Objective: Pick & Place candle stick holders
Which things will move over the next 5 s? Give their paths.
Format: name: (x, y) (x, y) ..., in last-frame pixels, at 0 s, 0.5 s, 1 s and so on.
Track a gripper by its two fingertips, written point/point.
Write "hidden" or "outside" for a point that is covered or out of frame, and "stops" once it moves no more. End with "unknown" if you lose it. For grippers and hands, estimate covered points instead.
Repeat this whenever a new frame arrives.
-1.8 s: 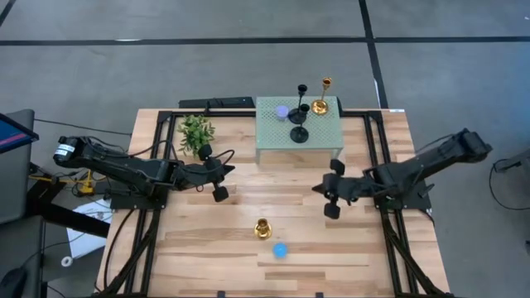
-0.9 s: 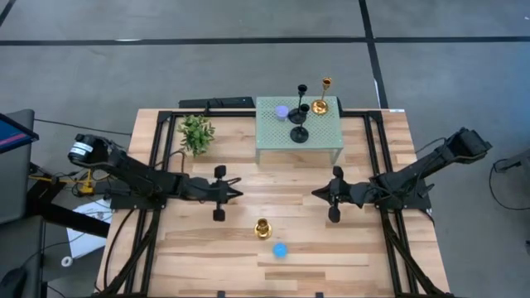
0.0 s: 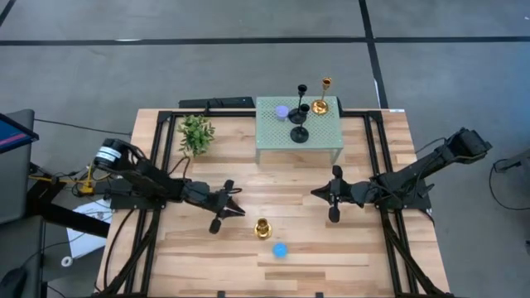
gold candlestick holder: (263, 229) (263, 229) (263, 229) (263, 229) (263, 229) (264, 224) (266, 211) (269, 198) (270, 186) stops
robot's left gripper: (245, 214)/(245, 216) (257, 215)/(255, 224) (263, 221)/(259, 232) (265, 220)/(262, 230) (267, 224)/(265, 233) (268, 227)/(267, 232) (269, 227)/(269, 228) (275, 204)/(275, 204) (276, 188)/(276, 189) stops
robot's right gripper: (311, 193)/(311, 193) (310, 192)/(310, 192) (310, 193)/(310, 193) (310, 193)/(310, 193) (310, 194)/(310, 194) (310, 194)/(310, 194) (310, 194)/(310, 194) (308, 187)/(308, 187) (303, 180)/(303, 180) (283, 173)/(283, 173) (273, 181)/(274, 177)

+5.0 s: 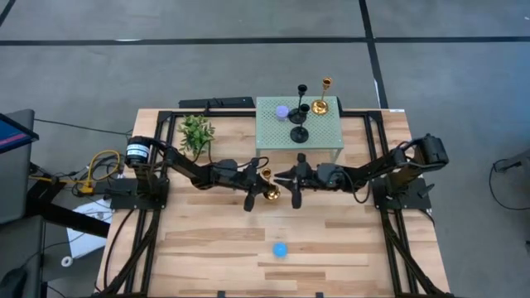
gold candlestick holder: (270, 185) (270, 185) (270, 185) (270, 185) (270, 185) (270, 185) (274, 180) (287, 168) (310, 156) (322, 132) (322, 121)
robot's left gripper: (275, 188)/(275, 189) (275, 188)/(275, 189) (275, 188)/(275, 189) (275, 188)/(275, 189) (275, 188)/(275, 189) (275, 188)/(275, 189) (274, 185)/(274, 187) (253, 181)/(252, 183) (241, 175)/(241, 177) stops
robot's right gripper: (273, 181)/(274, 177) (269, 184)/(271, 175) (268, 184)/(270, 176) (262, 184)/(264, 176) (262, 182)/(263, 178) (263, 180)/(263, 180) (268, 175)/(268, 175) (283, 166)/(283, 166) (305, 157)/(305, 157) (320, 128)/(320, 128) (318, 116)/(318, 116)

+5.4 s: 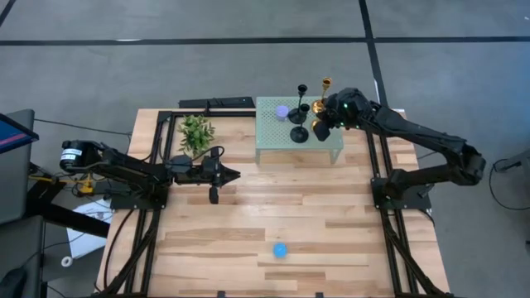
robot's left gripper: (241, 173)/(241, 176) (241, 173)/(241, 176) (241, 173)/(241, 176) (241, 173)/(241, 176) (241, 173)/(241, 175) (241, 173)/(241, 175) (241, 174)/(241, 176) (243, 194)/(243, 195) (263, 222)/(263, 222) (268, 227)/(268, 227) (267, 240)/(268, 240)
robot's right gripper: (316, 115)/(316, 115) (318, 119)/(321, 117) (327, 129)/(331, 124) (333, 167)/(335, 164) (318, 194)/(318, 191) (306, 206)/(306, 204) (292, 225)/(293, 223) (296, 222)/(297, 219) (311, 203)/(313, 200) (319, 198)/(321, 196) (319, 198)/(322, 195)

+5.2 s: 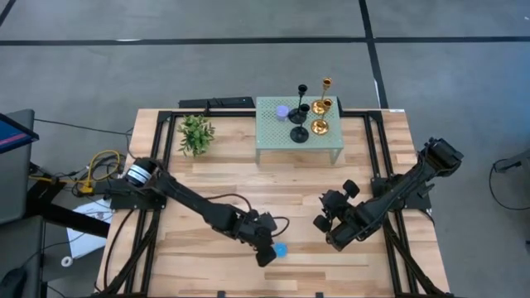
blue candle in glass: (280, 250) (280, 250) (280, 250) (280, 251) (280, 253) (278, 243) (276, 201) (274, 159) (273, 148) (271, 137) (270, 130)
robot's left gripper: (272, 241)/(273, 243) (272, 237)/(275, 246) (275, 243)/(278, 251) (276, 245)/(277, 249) (275, 245)/(276, 248) (271, 243)/(271, 243) (271, 192)/(271, 192) (268, 135)/(268, 135) (261, 116)/(261, 116) (264, 122)/(264, 122) (265, 125)/(265, 125)

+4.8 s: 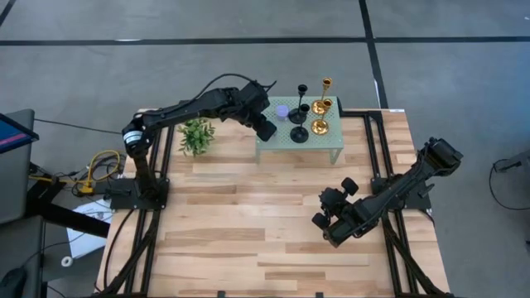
robot's left gripper: (264, 123)/(264, 123) (266, 124)/(267, 125) (268, 119)/(271, 122) (256, 124)/(257, 126) (233, 153)/(233, 153) (211, 164)/(211, 164) (210, 163)/(210, 163) (182, 160)/(182, 161) (191, 164)/(191, 164) stops
robot's right gripper: (319, 196)/(321, 193) (319, 196)/(321, 194) (319, 197)/(322, 194) (319, 196)/(321, 194) (316, 190)/(316, 190) (313, 187)/(313, 187) (316, 163)/(316, 163) (330, 160)/(330, 160) (339, 159)/(339, 159) (361, 156)/(361, 156) (345, 158)/(345, 158)

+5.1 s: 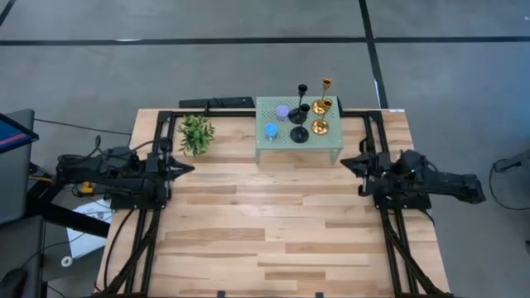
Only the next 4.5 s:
robot's left gripper: (195, 167)/(195, 168) (204, 173)/(204, 174) (210, 179)/(210, 180) (212, 182)/(212, 182) (210, 197)/(210, 197) (211, 199)/(211, 199) stops
robot's right gripper: (342, 160)/(342, 160) (334, 169)/(334, 169) (333, 173)/(333, 173) stops

